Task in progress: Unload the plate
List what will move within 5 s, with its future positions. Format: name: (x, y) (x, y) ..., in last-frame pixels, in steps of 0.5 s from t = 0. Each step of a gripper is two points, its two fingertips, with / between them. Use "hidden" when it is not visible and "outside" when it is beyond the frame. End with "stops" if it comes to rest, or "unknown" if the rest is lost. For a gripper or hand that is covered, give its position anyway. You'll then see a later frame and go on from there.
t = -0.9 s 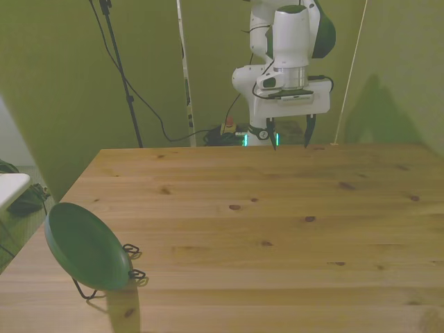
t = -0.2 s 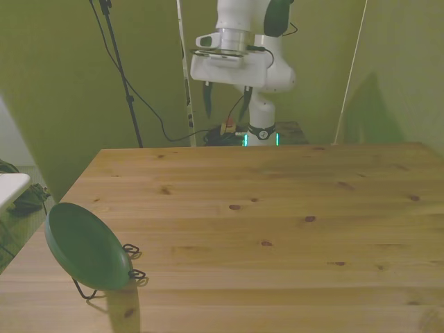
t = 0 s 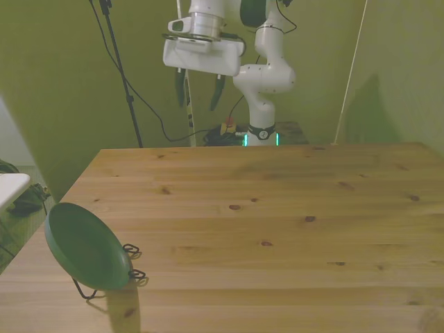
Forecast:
green plate: (88, 247) (88, 247) (88, 247) (88, 247) (88, 247) (88, 247) (88, 247) (89, 247) (89, 248) (93, 244) (135, 230)
black wire plate stand: (101, 267) (101, 267) (101, 267) (101, 267) (101, 267) (101, 267) (101, 267) (102, 268) (104, 268) (110, 269) (111, 269)
gripper: (178, 104)/(206, 109) (119, 113)/(150, 119) (129, 134)/(163, 138) (77, 151)/(113, 163) (35, 169)/(69, 185) (30, 199)/(66, 212) (39, 211)/(77, 222) (46, 216)/(74, 223) (53, 219)/(67, 222) (55, 213)/(56, 213) (90, 194)/(90, 194)

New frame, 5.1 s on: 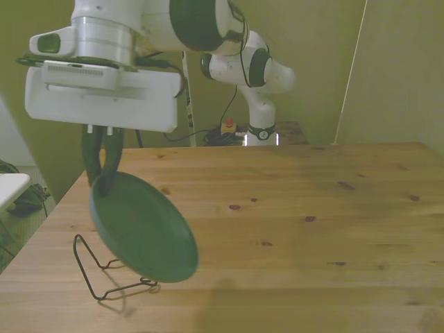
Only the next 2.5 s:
green plate: (144, 227) (232, 205) (223, 232) (225, 240) (228, 249) (230, 257)
gripper: (106, 191)/(106, 191) (186, 183)/(186, 183) (183, 224)/(183, 224) (188, 248)/(188, 248) (186, 249)/(186, 249) (175, 240)/(192, 235)

